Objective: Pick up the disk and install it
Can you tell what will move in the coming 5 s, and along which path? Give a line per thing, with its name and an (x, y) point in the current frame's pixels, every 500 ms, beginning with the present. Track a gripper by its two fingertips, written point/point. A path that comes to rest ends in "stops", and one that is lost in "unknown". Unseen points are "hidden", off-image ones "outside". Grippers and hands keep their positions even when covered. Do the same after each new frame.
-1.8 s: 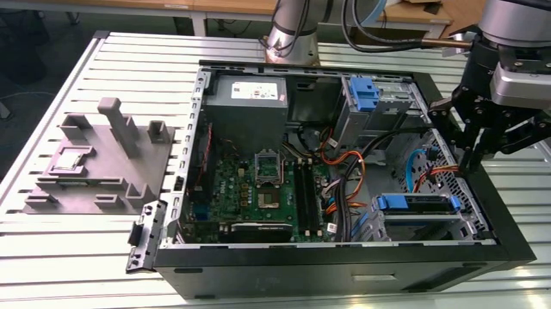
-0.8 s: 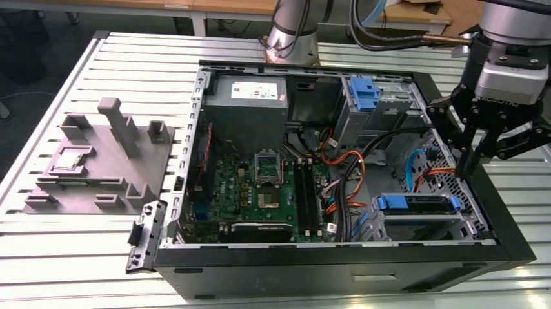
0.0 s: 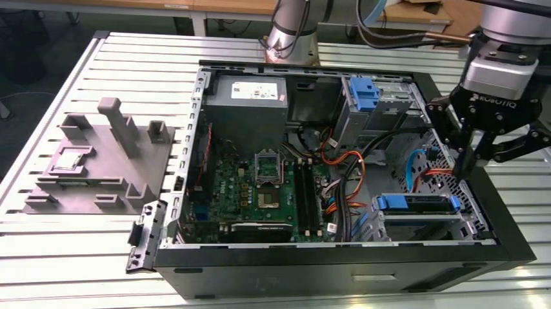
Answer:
gripper: (460, 172)/(465, 174) (457, 174)/(463, 176) (455, 175)/(460, 177) (452, 176)/(457, 178) (449, 177)/(453, 179) (446, 177)/(450, 180) (446, 177)/(450, 180) (446, 177)/(450, 180) (446, 177)/(450, 180) (443, 177)/(447, 180) (441, 177)/(445, 180)

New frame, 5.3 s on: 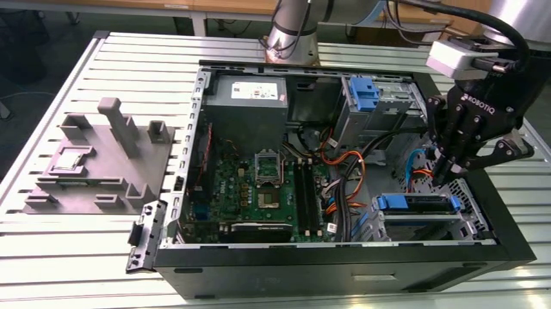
gripper: (440, 176)/(444, 179) (443, 179)/(446, 182) (443, 181)/(446, 184) (441, 182)/(444, 185) (441, 186)/(445, 189) (440, 187)/(444, 191) (439, 187)/(442, 191) stops

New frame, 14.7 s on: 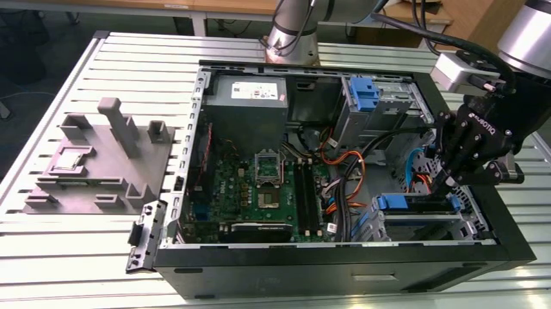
gripper: (439, 190)/(439, 190) (439, 190)/(439, 190) (440, 190)/(440, 190) (442, 189)/(442, 189) (445, 185)/(445, 185) (441, 184)/(441, 185) (441, 183)/(441, 183) (444, 179)/(445, 179) (446, 175)/(447, 175) (447, 167)/(447, 167) (447, 163)/(447, 163)

